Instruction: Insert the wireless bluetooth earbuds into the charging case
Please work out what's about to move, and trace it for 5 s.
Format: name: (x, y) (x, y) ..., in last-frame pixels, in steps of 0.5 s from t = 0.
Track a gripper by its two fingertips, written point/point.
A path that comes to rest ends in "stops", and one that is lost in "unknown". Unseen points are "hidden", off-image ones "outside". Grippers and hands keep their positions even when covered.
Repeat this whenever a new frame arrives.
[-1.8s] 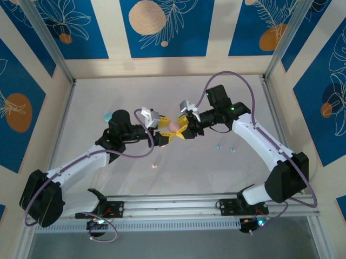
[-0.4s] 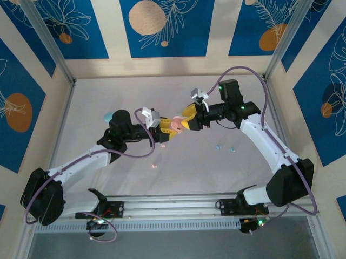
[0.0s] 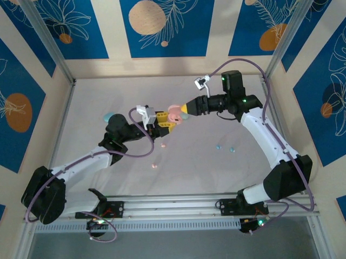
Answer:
pink charging case: (175, 114) (173, 107) (172, 106) (171, 107) (168, 108) (159, 109) (150, 110) (148, 111) stops
robot's left gripper: (173, 118)/(175, 123) (171, 111)/(173, 116) (170, 109)/(173, 115) (170, 108)/(174, 116) (172, 109)/(175, 115) (169, 110)/(172, 116) (153, 110)/(157, 116) (148, 114)/(153, 120) stops
robot's right gripper: (181, 108)/(184, 106) (179, 106)/(181, 111) (173, 110)/(174, 112) (174, 109)/(174, 111) (173, 110)/(173, 111) (186, 101)/(189, 104) (179, 135)/(184, 137) (158, 147)/(164, 146) (152, 162)/(158, 160) (152, 166)/(157, 163) (153, 166)/(157, 163)

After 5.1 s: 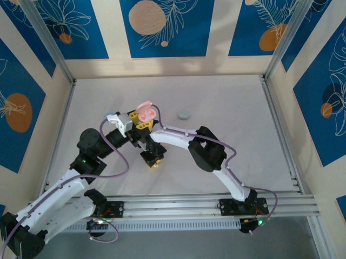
pink charging case: (146, 112) (148, 111) (154, 111) (161, 112) (164, 113) (167, 114) (170, 115) (170, 115) (170, 114) (170, 114) (166, 111)
pink earbud: (156, 165) (158, 159) (169, 142) (179, 127) (180, 122) (178, 119) (176, 117) (175, 117) (174, 117) (174, 117) (170, 115)
robot's left gripper: (147, 113)/(152, 119) (147, 113)/(152, 119) (155, 113)/(159, 119) (162, 114)/(166, 120) (166, 116)/(170, 122) (171, 118)/(174, 124) (172, 117)/(174, 123) (172, 117)/(174, 123) (172, 118)/(174, 123) (171, 117)/(174, 123) (170, 115)/(173, 121)
robot's right gripper: (153, 166)/(157, 163) (155, 163)/(158, 162) (167, 137)/(169, 138) (180, 121)/(180, 123) (182, 114)/(183, 116) (176, 112)/(177, 113) (175, 113)/(175, 114) (173, 114)/(174, 115) (173, 114)/(175, 115) (173, 113)/(176, 114) (175, 110)/(179, 111)

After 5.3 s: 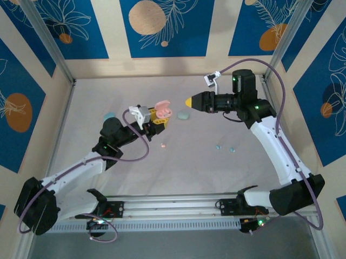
pink charging case: (163, 110) (156, 110) (150, 111) (151, 111) (152, 112) stops
pink earbud: (167, 113) (160, 114) (155, 114) (156, 114) stops
robot's left gripper: (164, 112)/(168, 118) (153, 111)/(158, 118) (151, 113)/(156, 119) (151, 113)/(156, 119) (152, 113)/(157, 119) stops
robot's right gripper: (186, 103)/(189, 104) (176, 122)/(181, 124) (161, 137)/(168, 137) (158, 143)/(163, 141) (155, 150)/(160, 148) (161, 138)/(168, 138) (161, 146)/(167, 148) (162, 148)/(167, 150) (161, 149)/(165, 150) (158, 148)/(163, 150) (159, 150)/(162, 150)

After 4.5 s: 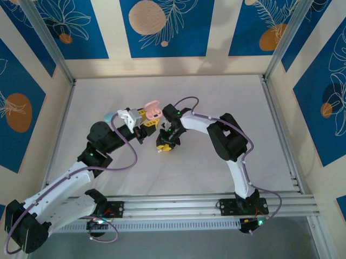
pink charging case: (154, 110) (154, 110) (154, 110) (159, 114) (164, 118) (166, 120) stops
pink earbud: (158, 112) (158, 112) (158, 112) (163, 117) (167, 121) (170, 123) (171, 124) (171, 124) hidden hidden hidden
pink earbud: (159, 151) (160, 150) (161, 150) (175, 141) (181, 127) (176, 124) (170, 124) (168, 125) stops
robot's left gripper: (153, 112)/(158, 118) (153, 112)/(158, 118) (154, 112)/(158, 118) (160, 117)/(164, 122) (164, 120)/(168, 126) (167, 123)/(171, 129) stops
robot's right gripper: (158, 148)/(163, 150) (159, 150)/(162, 150) (162, 148)/(165, 149) (176, 139)/(179, 140) (184, 123)/(187, 123) (175, 120)/(178, 120) (168, 123)/(171, 123) stops

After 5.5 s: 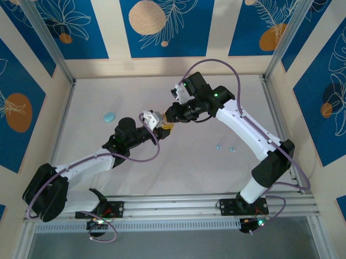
robot's left gripper: (169, 119)/(173, 125) (170, 118)/(174, 123) (170, 117)/(174, 123) (170, 117)/(175, 122) (170, 116)/(175, 122) (170, 116)/(175, 121) (171, 116)/(175, 122) (173, 118)/(176, 125) (172, 116)/(176, 123) (172, 113)/(176, 119) (174, 112)/(178, 119)
robot's right gripper: (166, 120)/(170, 120) (164, 119)/(168, 119) (164, 119)/(168, 119) (165, 118)/(169, 118) (166, 117)/(170, 117) (167, 117)/(172, 117) (173, 109)/(179, 109) (169, 99)/(177, 101) (172, 115)/(179, 118) (171, 116)/(173, 121) (172, 114)/(173, 118)

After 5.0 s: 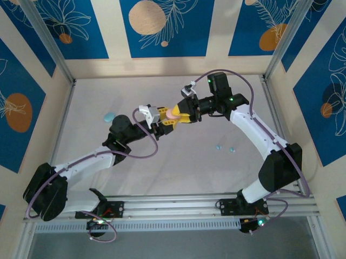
pink charging case: (172, 114) (181, 113) (193, 120) (197, 122) stops
robot's left gripper: (174, 112)/(178, 120) (172, 111)/(180, 125) (159, 108)/(171, 121) (153, 113)/(166, 122) (148, 112)/(162, 120) (143, 113)/(157, 116) (110, 120)/(126, 116) (104, 121)/(119, 114) (103, 120)/(116, 112) (105, 121)/(116, 115) (104, 120)/(114, 115)
robot's right gripper: (172, 114)/(173, 118) (177, 113)/(178, 116) (195, 120)/(197, 123) (196, 118)/(198, 121) (195, 118)/(199, 122) (199, 118)/(207, 124) (198, 116)/(206, 120) (198, 119)/(207, 123) (198, 121)/(207, 125) stops

